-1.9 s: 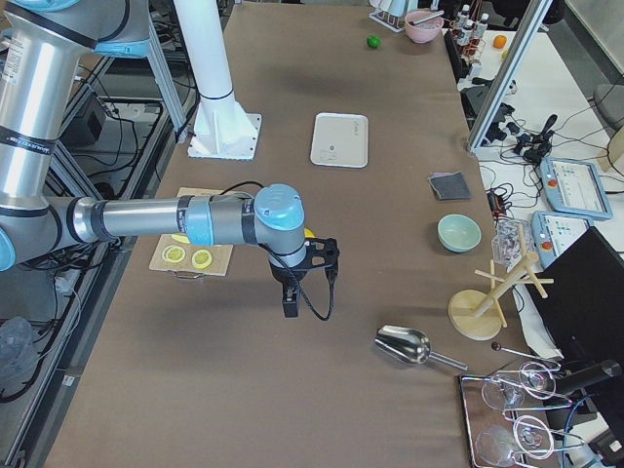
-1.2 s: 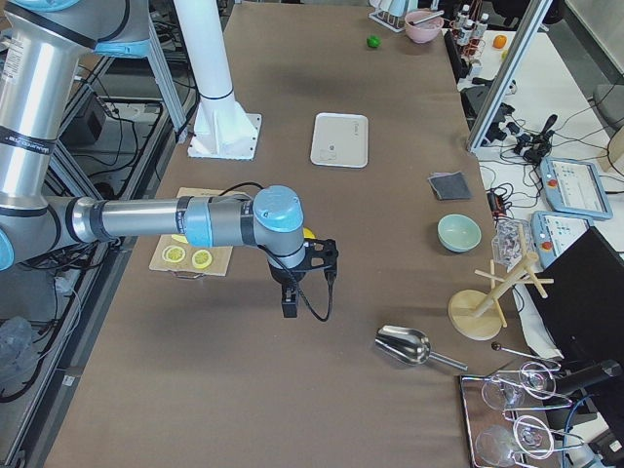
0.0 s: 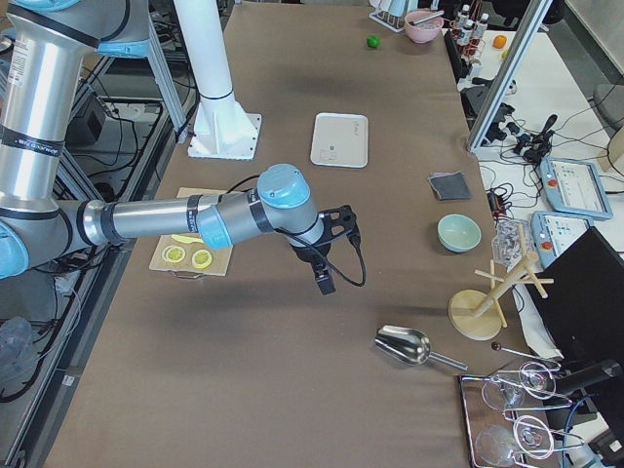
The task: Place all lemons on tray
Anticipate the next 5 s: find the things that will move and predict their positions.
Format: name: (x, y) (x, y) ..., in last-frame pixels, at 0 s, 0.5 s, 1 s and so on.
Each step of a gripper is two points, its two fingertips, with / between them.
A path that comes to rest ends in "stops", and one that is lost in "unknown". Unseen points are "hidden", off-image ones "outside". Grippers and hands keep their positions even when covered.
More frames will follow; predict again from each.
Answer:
green lemon: (373, 42) (373, 42) (373, 42) (373, 42) (373, 42) (373, 42) (374, 41) (378, 39) (378, 41) (372, 55) (362, 82)
left gripper: (329, 293)/(329, 284) (333, 273)/(333, 263) (336, 252)/(337, 243) (337, 242)/(338, 232) stops
right gripper: outside outside (376, 28)/(373, 23) (374, 33)/(371, 28) (372, 40)/(369, 34) (371, 44)/(371, 37) (371, 46)/(373, 38) (376, 44)/(378, 36) (377, 45)/(377, 38) (374, 56)/(371, 50) (361, 78)/(361, 72)

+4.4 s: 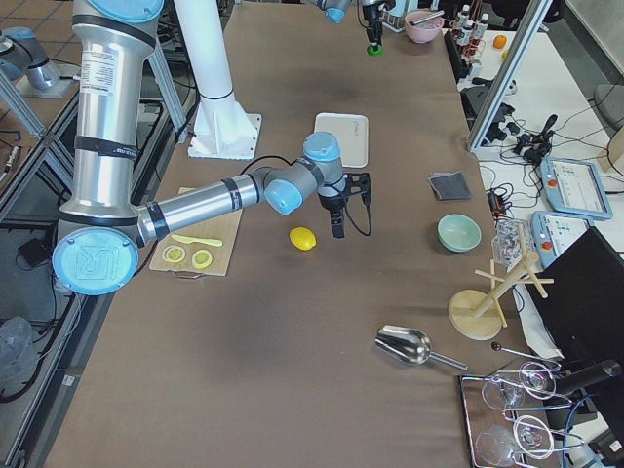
yellow lemon: (302, 238) (302, 238) (302, 238) (302, 238) (302, 238) (302, 238) (303, 238) (307, 229) (315, 203) (324, 178) (331, 156)
green lemon: (374, 50) (364, 76) (353, 103) (345, 123) stops
left gripper: (338, 237)/(339, 227) (339, 241)/(339, 231) (339, 245)/(339, 235) (336, 249)/(336, 238) (321, 251)/(322, 238) (306, 253)/(307, 238) (297, 250)/(305, 237) (295, 236)/(309, 226) (304, 210)/(317, 201) (312, 185)/(326, 175) (322, 164)/(332, 154)
right gripper: (376, 52)/(372, 46) (364, 73)/(363, 67) (351, 95)/(354, 89) (343, 109)/(348, 103) (346, 98)/(352, 93) (349, 88)/(356, 83) stops

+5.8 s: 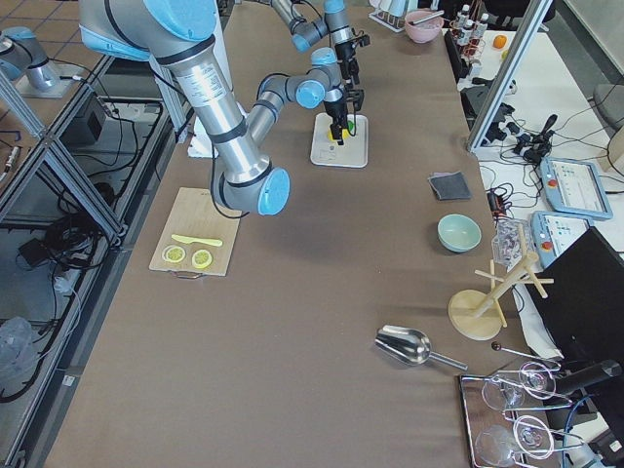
left gripper: (340, 144)/(336, 133) (346, 181)/(346, 171) (352, 217)/(355, 209) (340, 269)/(344, 262) (314, 328)/(318, 320) (304, 341)/(306, 332) (303, 342)/(305, 332) (305, 340)/(307, 330) stops
right gripper: (350, 88)/(357, 83) (350, 88)/(357, 82) (349, 89)/(358, 82) (358, 69)/(368, 62) (373, 38)/(384, 31) outside outside outside outside outside outside

